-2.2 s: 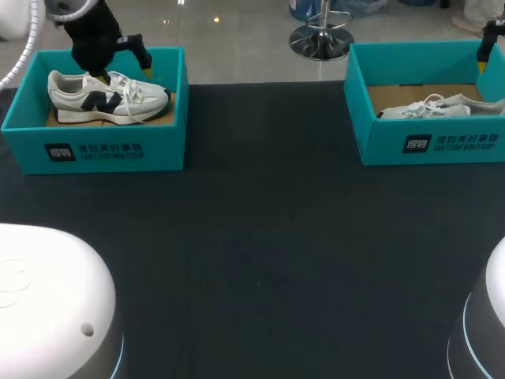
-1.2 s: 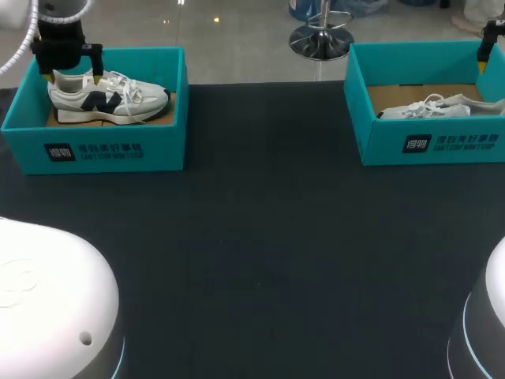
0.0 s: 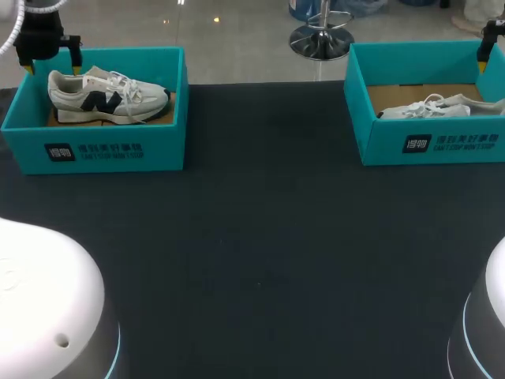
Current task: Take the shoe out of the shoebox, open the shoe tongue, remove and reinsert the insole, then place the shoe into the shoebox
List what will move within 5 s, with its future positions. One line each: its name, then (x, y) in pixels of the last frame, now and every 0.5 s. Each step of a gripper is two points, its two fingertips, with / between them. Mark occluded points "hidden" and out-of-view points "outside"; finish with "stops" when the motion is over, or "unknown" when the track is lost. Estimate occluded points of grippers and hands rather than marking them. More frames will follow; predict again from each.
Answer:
white sneaker with black logo: (109, 98) (109, 98) (109, 98) (109, 98) (109, 98) (109, 98) (109, 98) (110, 98) (109, 95) (106, 83) (99, 66)
robot's left gripper: (73, 74)/(34, 73) (62, 71)/(36, 71) (57, 72)/(38, 72) (62, 77)/(41, 77) (69, 86)/(45, 85) (68, 91)/(46, 90) (70, 97)/(47, 95) (64, 97)/(48, 96) (60, 94)/(48, 93) (54, 89)/(50, 89) (47, 76)/(43, 76)

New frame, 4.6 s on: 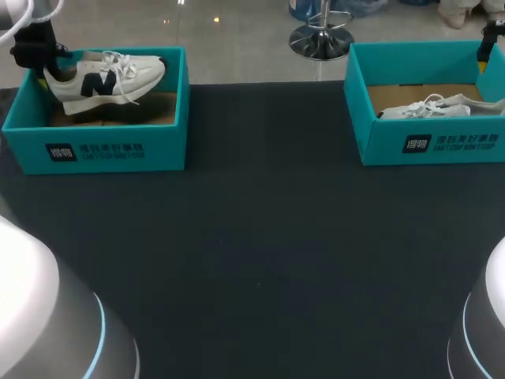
white sneaker with black logo: (105, 81) (98, 62) (93, 47) (98, 46) (102, 48) (110, 58) (125, 80) (144, 104) (170, 129) (200, 159) (218, 182)
robot's left gripper: (53, 87)/(49, 87) (44, 72)/(40, 72) (38, 55)/(33, 54) (37, 51)/(32, 51) (39, 55)/(34, 54) (43, 65)/(38, 65) (54, 85)/(49, 84) (71, 112)/(66, 111) (99, 140)/(94, 140) (129, 170)/(123, 170) (155, 198)/(149, 198)

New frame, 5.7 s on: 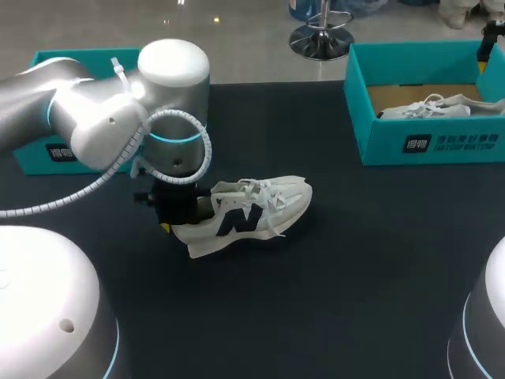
white sneaker with black logo: (244, 215) (251, 219) (257, 223) (263, 227) stops
robot's left gripper: (174, 228)/(169, 228) (186, 233)/(181, 233) (196, 236)/(191, 236) (214, 220)/(180, 226) (199, 191)/(159, 207) (197, 192)/(157, 210) (197, 192)/(157, 210) (198, 188)/(160, 209) (178, 188)/(150, 221) (160, 187)/(141, 224) (164, 186)/(151, 223)

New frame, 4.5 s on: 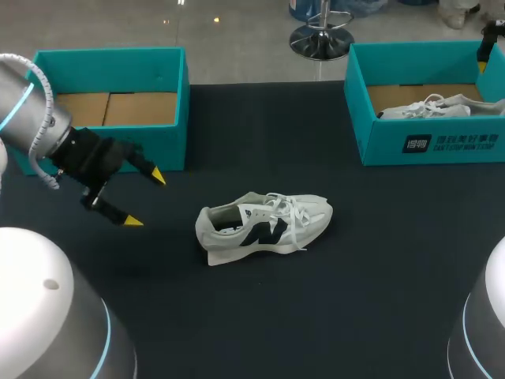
robot's left gripper: (160, 187)/(141, 224) (164, 186)/(151, 223) (157, 196)/(151, 231) (156, 204)/(152, 239) (155, 203)/(154, 236) (162, 211)/(167, 244) (179, 221)/(188, 253) (191, 222)/(204, 253) (204, 222)/(216, 251) (212, 222)/(223, 251) (215, 224)/(223, 250)

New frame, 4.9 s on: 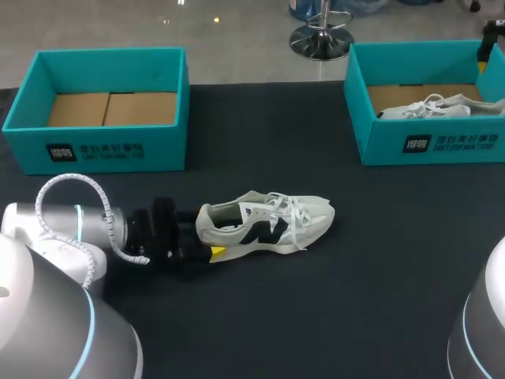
robot's right gripper: (483, 71)/outside (483, 71)/outside (483, 71)/outside (483, 71)/outside (483, 71)/outside (459, 76)/(500, 80) (435, 92)/(477, 97) (417, 128)/(460, 133) (414, 134)/(458, 137) (414, 134)/(458, 137) (408, 134)/(452, 137)

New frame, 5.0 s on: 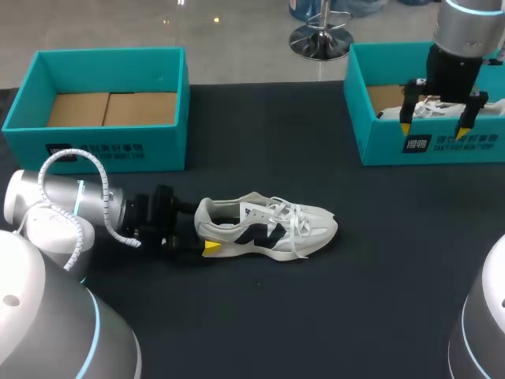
robot's right gripper: (408, 134)/(452, 137) (357, 135)/(401, 136) (310, 152)/(353, 148) (296, 154)/(338, 148) (290, 158)/(333, 152) (262, 178)/(304, 170) (244, 199)/(285, 192) (236, 212)/(275, 204) (247, 214)/(280, 207) (259, 206)/(280, 202) (276, 203)/(277, 203)

